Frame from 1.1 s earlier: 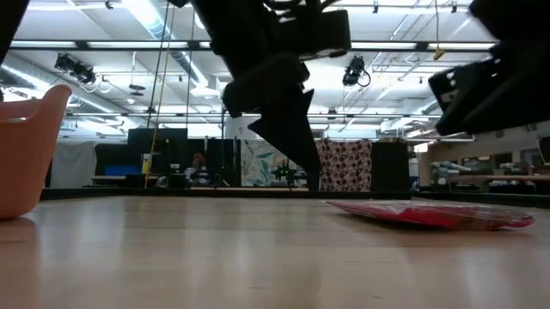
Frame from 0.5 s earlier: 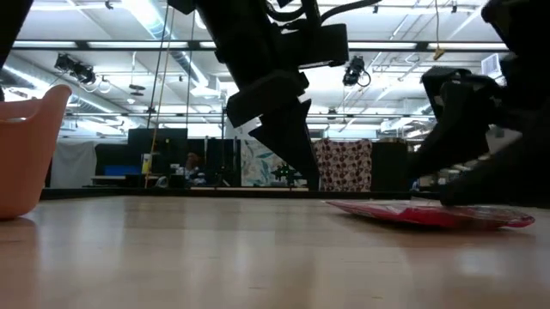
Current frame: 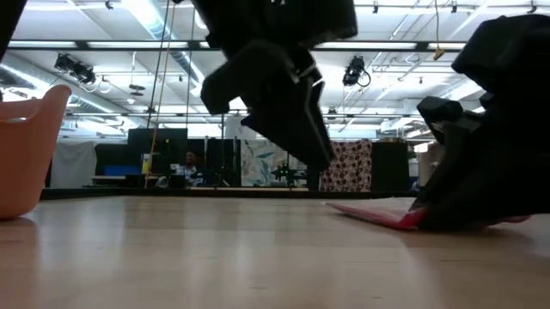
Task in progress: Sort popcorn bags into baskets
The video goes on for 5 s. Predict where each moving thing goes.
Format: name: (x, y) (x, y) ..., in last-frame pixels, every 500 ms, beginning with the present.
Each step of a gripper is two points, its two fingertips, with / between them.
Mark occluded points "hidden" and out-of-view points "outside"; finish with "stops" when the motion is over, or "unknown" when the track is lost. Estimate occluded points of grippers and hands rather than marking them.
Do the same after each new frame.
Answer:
red popcorn bag in clear wrapper: (428, 214) (425, 156) (368, 131) (311, 106) (241, 58) hidden hidden hidden hidden hidden hidden
robot's left gripper: (328, 161)/(324, 173) (361, 129)/(361, 142) (370, 126)/(376, 132) (327, 118)/(329, 117) (242, 35)/(244, 30) outside outside outside outside outside (82, 77)/(84, 76)
robot's right gripper: (420, 228)/(411, 219) (430, 120)/(428, 120) (407, 51)/(406, 52) (386, 34)/(380, 35) (384, 86)/(378, 81) (367, 118)/(360, 116) (362, 112)/(355, 111) (362, 109)/(354, 109) (362, 109)/(354, 109) (362, 100)/(353, 101) (367, 113)/(360, 112)

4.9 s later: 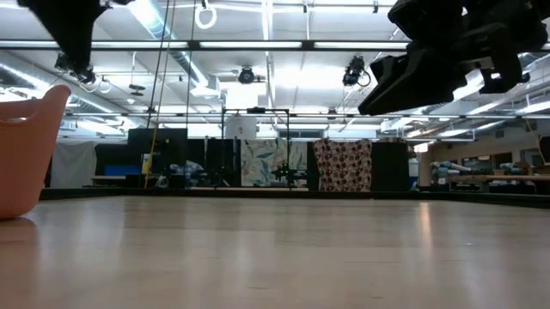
robot's left gripper: (83, 67)/(87, 67) (122, 97)/(123, 96) (144, 105)/(144, 104) (169, 97)/(169, 97) (174, 93)/(174, 93) (177, 98)/(177, 98) (174, 93)/(174, 93) (162, 78)/(162, 78) (151, 63)/(151, 63) (125, 60)/(125, 60) (126, 61)/(122, 57)
robot's right gripper: (367, 111)/(359, 110) (363, 111)/(357, 111) (357, 90)/(352, 91) (353, 54)/(350, 56) (369, 34)/(368, 35) (391, 63)/(391, 63) (399, 80)/(398, 80) (407, 80)/(406, 81) (412, 73)/(412, 74) stops

